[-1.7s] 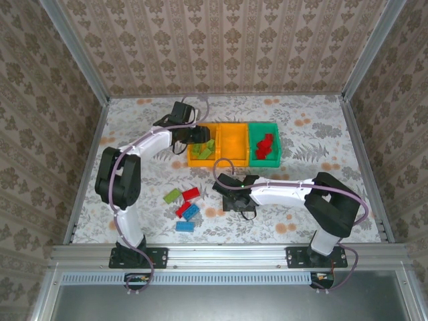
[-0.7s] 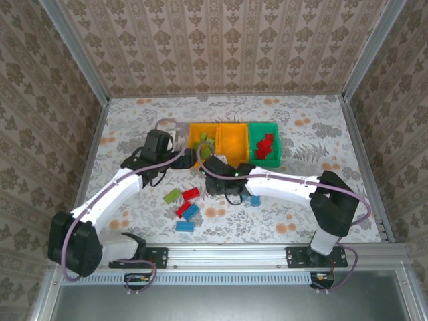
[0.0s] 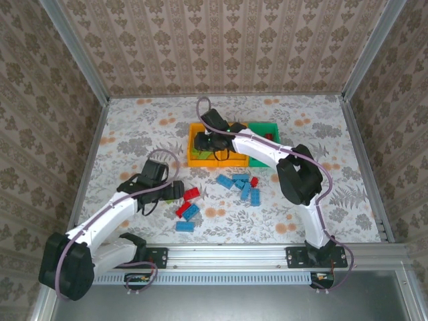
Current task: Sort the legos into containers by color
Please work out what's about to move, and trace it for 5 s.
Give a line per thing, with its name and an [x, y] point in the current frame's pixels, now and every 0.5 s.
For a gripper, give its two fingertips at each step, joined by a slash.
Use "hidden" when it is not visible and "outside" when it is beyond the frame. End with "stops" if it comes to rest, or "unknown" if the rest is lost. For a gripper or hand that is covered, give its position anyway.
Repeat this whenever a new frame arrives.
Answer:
lime green brick: [172, 196] hidden hidden hidden [172, 197] [173, 197] hidden hidden hidden [203, 151] hidden
robot's left gripper: [159, 191]/[179, 189] [159, 199]/[177, 198] [159, 197]/[180, 198] [161, 198]/[180, 199] [164, 195]/[180, 196] [170, 195]/[177, 196] [171, 188]/[178, 188] [188, 145]/[195, 146] [199, 144]/[206, 144] [200, 141]/[212, 143] [196, 149]/[210, 152]
robot's right gripper: [198, 145]/[204, 145] [196, 146]/[207, 147] [198, 147]/[210, 147] [202, 146]/[215, 147] [205, 145]/[218, 146] [208, 143]/[221, 144] [213, 143]/[226, 144] [248, 172]/[262, 173] [255, 178]/[267, 181] [250, 178]/[262, 181] [249, 177]/[260, 181]

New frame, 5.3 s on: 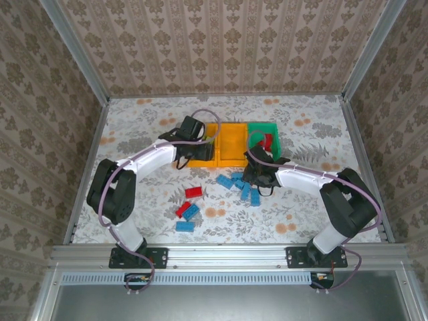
long blue brick: [255, 197] [256, 198] [256, 199] [256, 199] [256, 199] [256, 199] [255, 199] hidden hidden hidden [232, 151]
robot's left gripper: [194, 151]/[209, 153] [193, 151]/[208, 153] [192, 153]/[206, 155] [182, 166]/[202, 169] [176, 177]/[198, 181] [177, 175]/[199, 179] [176, 176]/[198, 180] [176, 177]/[198, 180] [180, 178]/[201, 182] [197, 178]/[217, 190] [209, 176]/[227, 188]
robot's right gripper: [248, 176]/[257, 179] [255, 184]/[263, 186] [259, 181]/[265, 183] [264, 147]/[269, 149] [255, 146]/[272, 148] [252, 183]/[269, 183] [251, 198]/[266, 198] [250, 201]/[259, 200] [248, 184]/[254, 184] [230, 146]/[235, 146] [227, 147]/[242, 147]

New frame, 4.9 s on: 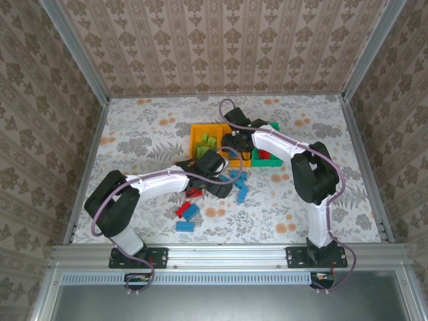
long blue brick: [225, 181] hidden hidden hidden hidden hidden [243, 150] stops
long blue brick: [242, 195] [242, 195] [242, 195] [242, 195] [242, 195] hidden hidden hidden [231, 150] stops
robot's left gripper: [206, 176]/[225, 188] [216, 176]/[234, 188] [220, 180]/[231, 187] [216, 161]/[228, 167] [222, 138]/[233, 142] [227, 137]/[241, 141] [217, 143]/[236, 147] [192, 162]/[213, 168] [178, 188]/[200, 190] [180, 195]/[203, 195] [180, 195]/[201, 192]
robot's right gripper: [227, 147]/[241, 147] [238, 143]/[256, 144] [252, 152]/[271, 155] [256, 178]/[273, 180] [242, 191]/[259, 193] [237, 194]/[249, 195] [242, 186]/[247, 187] [239, 149]/[244, 149] [236, 145]/[241, 145] [230, 145]/[245, 146] [231, 142]/[247, 143]

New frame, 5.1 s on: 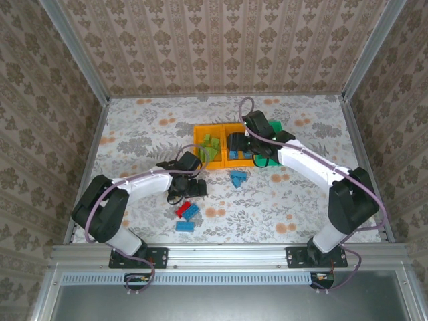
robot's left gripper: [180, 195]/[201, 192] [182, 194]/[196, 192] [183, 193]/[196, 192] [218, 155]/[231, 155] [256, 133]/[267, 136] [263, 136]/[275, 139] [254, 135]/[272, 139] [224, 136]/[243, 136] [207, 145]/[226, 144] [197, 153]/[216, 151] [190, 157]/[209, 154]
robot's right gripper: [231, 142]/[246, 143] [251, 150]/[269, 152] [266, 163]/[285, 166] [280, 180]/[298, 185] [273, 191]/[289, 196] [269, 193]/[285, 198] [263, 196]/[280, 199] [246, 191]/[263, 190] [230, 189]/[246, 186] [230, 186]/[241, 183] [232, 185]/[237, 184]

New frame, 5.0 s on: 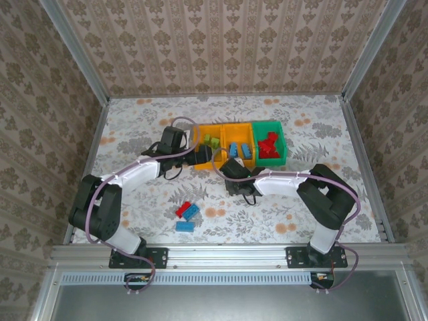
robot's left gripper: [190, 157]/[209, 154] [188, 161]/[207, 158] [186, 162]/[205, 159] [185, 164]/[204, 161] stops
robot's right gripper: [232, 185]/[237, 184] [229, 182]/[234, 181] [234, 161]/[239, 160] [233, 140]/[241, 141] [232, 148]/[251, 149] [232, 171]/[251, 172] [230, 176]/[249, 177] [230, 176]/[250, 177] [230, 175]/[248, 175] [232, 173]/[246, 172] [230, 167]/[244, 166]

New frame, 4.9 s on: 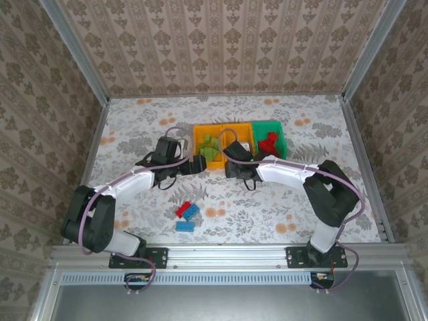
long blue brick: [185, 227] [185, 227] [185, 227] [185, 227] [185, 227] [185, 227] [184, 226] [183, 224] [193, 215] [208, 209] [214, 209]
robot's left gripper: [184, 166]/[203, 164] [183, 168]/[203, 165] [183, 168]/[202, 165] [182, 170]/[201, 167] [168, 171]/[187, 166] [166, 174]/[185, 168] stops
robot's right gripper: [231, 170]/[245, 169] [229, 147]/[243, 147] [229, 141]/[247, 141] [229, 145]/[249, 145] [206, 188]/[226, 179] [184, 214]/[202, 198] [184, 219]/[202, 203] [183, 214]/[200, 201] [194, 204]/[213, 195] [215, 196]/[235, 191] [219, 196]/[241, 191]

